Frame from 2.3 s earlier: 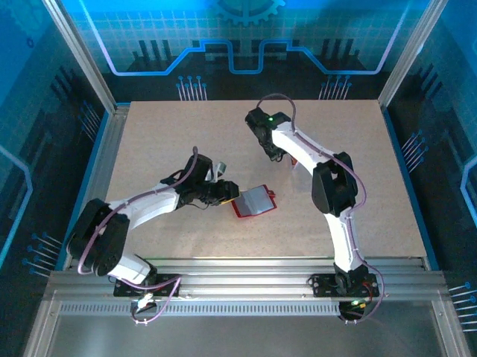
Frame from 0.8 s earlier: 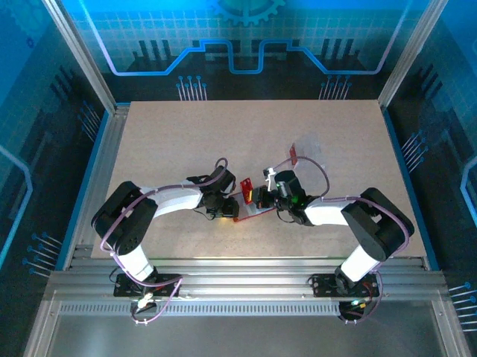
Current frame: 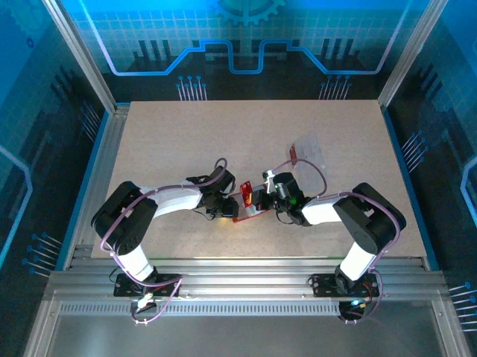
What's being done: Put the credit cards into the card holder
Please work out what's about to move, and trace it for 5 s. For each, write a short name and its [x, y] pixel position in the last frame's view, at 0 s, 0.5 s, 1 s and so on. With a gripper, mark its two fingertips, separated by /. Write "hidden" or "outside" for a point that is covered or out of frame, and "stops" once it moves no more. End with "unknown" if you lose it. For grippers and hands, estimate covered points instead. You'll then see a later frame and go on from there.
robot's left gripper: [228, 215]/[235, 215] [228, 215]/[235, 215] [228, 215]/[235, 215] [228, 215]/[234, 215] [228, 215]/[234, 215] [228, 215]/[234, 215] [228, 215]/[234, 215] [228, 215]/[234, 215] [227, 215]/[233, 215] [236, 202]/[237, 202] [233, 208]/[233, 208]

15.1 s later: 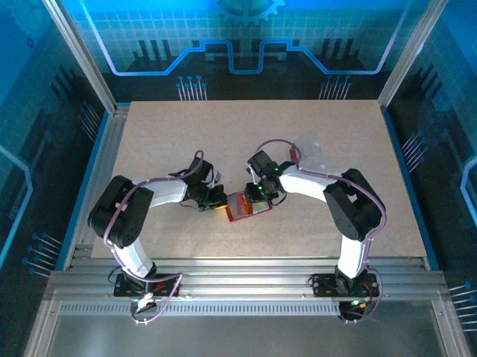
robot's right gripper: [249, 199]/[256, 198] [246, 197]/[253, 195] [246, 199]/[251, 196] [240, 199]/[246, 196] [245, 198]/[252, 196] [242, 203]/[246, 202] [243, 202]/[251, 200] [249, 191]/[257, 188] [252, 194]/[258, 192] [251, 192]/[251, 192] [232, 200]/[238, 198]

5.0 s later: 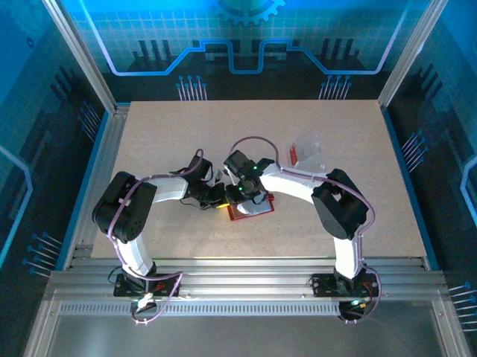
robot's left gripper: [229, 203]/[229, 203] [228, 204]/[229, 203] [228, 203]/[229, 203] [228, 203]/[229, 203] [226, 204]/[229, 203] [209, 195]/[214, 192] [208, 195]/[214, 191] [221, 195]/[228, 192] [226, 196]/[233, 193] stops
robot's right gripper: [232, 200]/[238, 198] [238, 191]/[247, 189] [261, 205]/[272, 204] [253, 205]/[264, 205] [231, 204]/[241, 203] [239, 201]/[242, 200] [233, 204]/[237, 203] [274, 148]/[288, 146] [289, 152]/[303, 146] [293, 154]/[306, 147] [295, 154]/[307, 147]

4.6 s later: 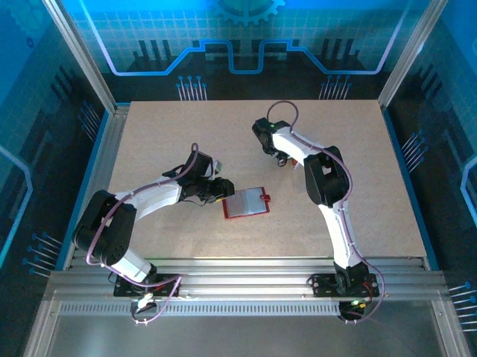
red credit card: [294, 155] [295, 155] [297, 154] [299, 154] [300, 154] [292, 157] [282, 159] [280, 160] stops
clear plastic card stand: [307, 162] [309, 162] [310, 162] [311, 163] [312, 163] [307, 165] [299, 167] stops
robot's left gripper: [226, 196]/[234, 193] [226, 196]/[233, 193] [226, 195]/[233, 193] [227, 194]/[234, 191] [227, 194]/[234, 191] [227, 193]/[234, 191] [233, 188]/[239, 185] [247, 182]/[251, 179] [247, 181]/[251, 178] [257, 167]/[257, 167] [257, 162]/[257, 162]
robot's right gripper: [293, 155]/[306, 148] [296, 153]/[307, 147] [301, 150]/[310, 146] [300, 151]/[309, 147] [300, 156]/[307, 154] [290, 160]/[295, 160] [276, 161]/[283, 161] [274, 161]/[282, 161] [271, 161]/[280, 160] [273, 161]/[280, 160] [276, 160]/[286, 155]

